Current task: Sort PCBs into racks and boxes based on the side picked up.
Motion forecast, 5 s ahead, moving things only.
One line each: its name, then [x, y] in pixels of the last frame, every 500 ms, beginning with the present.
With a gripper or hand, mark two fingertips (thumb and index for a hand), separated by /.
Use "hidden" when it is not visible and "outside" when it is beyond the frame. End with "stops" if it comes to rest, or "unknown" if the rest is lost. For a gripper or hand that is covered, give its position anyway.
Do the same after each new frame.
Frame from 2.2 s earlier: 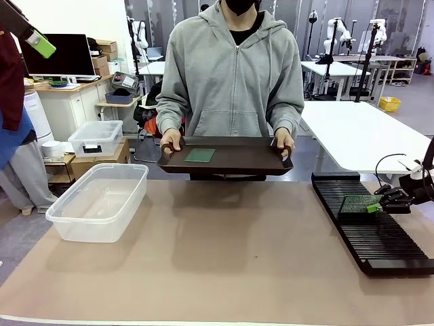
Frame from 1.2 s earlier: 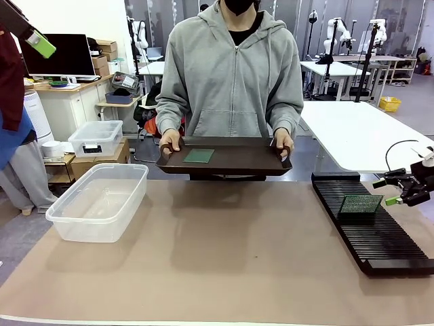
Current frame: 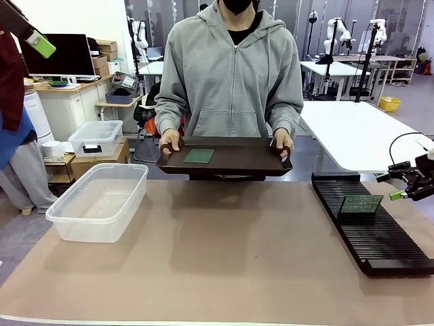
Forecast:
robot's right gripper: [378, 181]/[390, 197] [378, 161]/[390, 177] [376, 114]/[383, 126] [378, 95]/[384, 100] [381, 96]/[387, 101] [388, 95]/[396, 98] [420, 58]/[431, 56] [429, 30]/outside [433, 21]/outside [426, 27]/[430, 39] [429, 31]/outside

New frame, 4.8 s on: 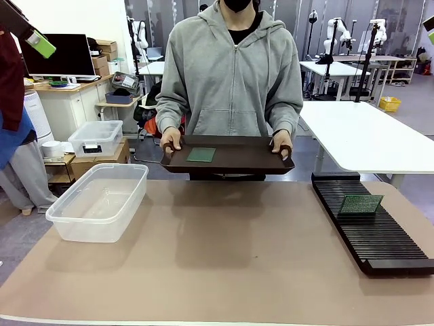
green circuit board: [201, 155] [201, 155] [201, 155] [195, 156] [189, 157] [192, 145] [183, 92] [170, 95] [160, 97] [168, 103] [170, 104]
hand on the left: [179, 149]/[171, 153] [179, 149]/[171, 153] [179, 149]/[171, 153] [189, 150]/[173, 155] [198, 151]/[174, 158] [191, 139]/[180, 141] [189, 91]/[178, 97] [173, 91]/[159, 98] [162, 91]/[145, 98] [172, 97]/[154, 102] [174, 97]/[156, 102]
hand on the right: [275, 152]/[283, 156] [275, 152]/[283, 156] [275, 152]/[284, 156] [272, 148]/[281, 152] [270, 144]/[279, 147] [275, 145]/[285, 149] [273, 145]/[284, 148] [273, 144]/[284, 147] [274, 143]/[284, 146] [272, 143]/[283, 145] [274, 144]/[285, 147]
robot's right gripper: [427, 27]/[432, 38] outside outside stops

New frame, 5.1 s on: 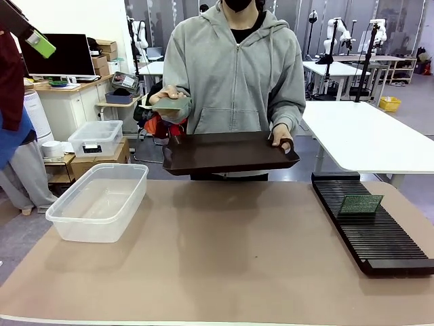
robot's left gripper: [51, 53]/[45, 44] [55, 56]/[44, 49] [63, 56]/[46, 56] [82, 60]/[61, 71] [101, 62]/[81, 82] [102, 61]/[82, 82] [113, 62]/[95, 89] [119, 52]/[105, 87] [134, 60]/[124, 96] [149, 78]/[142, 112] [162, 84]/[156, 117]

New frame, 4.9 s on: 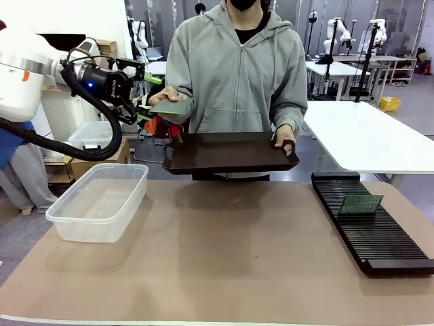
green circuit board: [169, 106] [168, 106] [167, 104] [166, 102] [166, 102] [166, 102] [167, 103] [166, 102] [165, 102] [165, 102] [148, 105]
hand on the left: [174, 100]/[155, 104] [173, 100]/[154, 104] [171, 97]/[155, 103] [170, 94]/[157, 102] [169, 94]/[156, 102] [170, 94]/[156, 102] [170, 94]/[157, 102] [170, 102]/[157, 109] [167, 133]/[158, 137] [170, 139]/[165, 147] [173, 141]/[168, 148]
robot's left gripper: [159, 82]/[153, 116] [168, 88]/[164, 112] [170, 93]/[168, 107] [170, 101]/[170, 102] [169, 100]/[169, 101] [169, 100]/[169, 101] [169, 100]/[169, 101] [169, 100]/[169, 101] [169, 100]/[169, 101] [169, 101]/[169, 101] [160, 102]/[160, 102]

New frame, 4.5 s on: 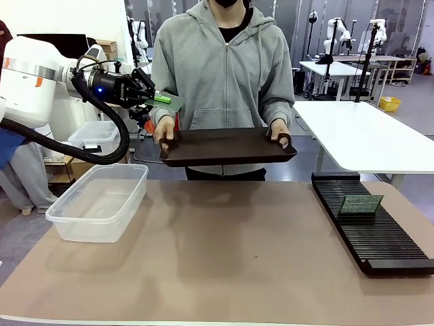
green circuit board: [165, 102] [148, 105] [131, 108] [116, 116] [111, 144] [109, 159] [108, 161] [110, 172] [111, 185] [113, 197] [114, 200]
dark brown tray: [227, 147] [229, 148] [231, 149] [233, 150] stops
hand on the left: [170, 139]/[165, 147] [173, 141]/[168, 148] [176, 143]/[171, 148] [178, 145]/[173, 149] stops
hand on the right: [273, 139]/[283, 143] [275, 141]/[285, 144] [277, 144]/[287, 146] [278, 145]/[289, 147] stops
robot's left gripper: [169, 101]/[169, 101] [160, 102]/[160, 102] [133, 96]/[132, 97] [118, 115]/[118, 115] [115, 145]/[114, 146] [111, 163]/[110, 163] [111, 163]/[110, 164] [111, 170]/[110, 170] [113, 186]/[112, 186] [116, 199]/[114, 200] [123, 192]/[109, 196]

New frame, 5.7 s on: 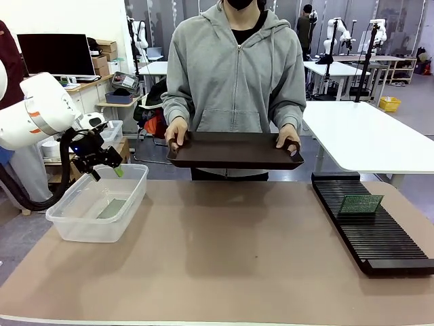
robot's left gripper: [120, 175]/[99, 179] [119, 171]/[98, 174] [119, 173]/[98, 176] [106, 157]/[85, 155] [84, 103]/[73, 99] [54, 70]/[51, 66] [50, 67]/[48, 64] [52, 50]/[50, 49] [40, 11]/[45, 15] [36, 9]/[41, 9] [36, 7]/[41, 6]

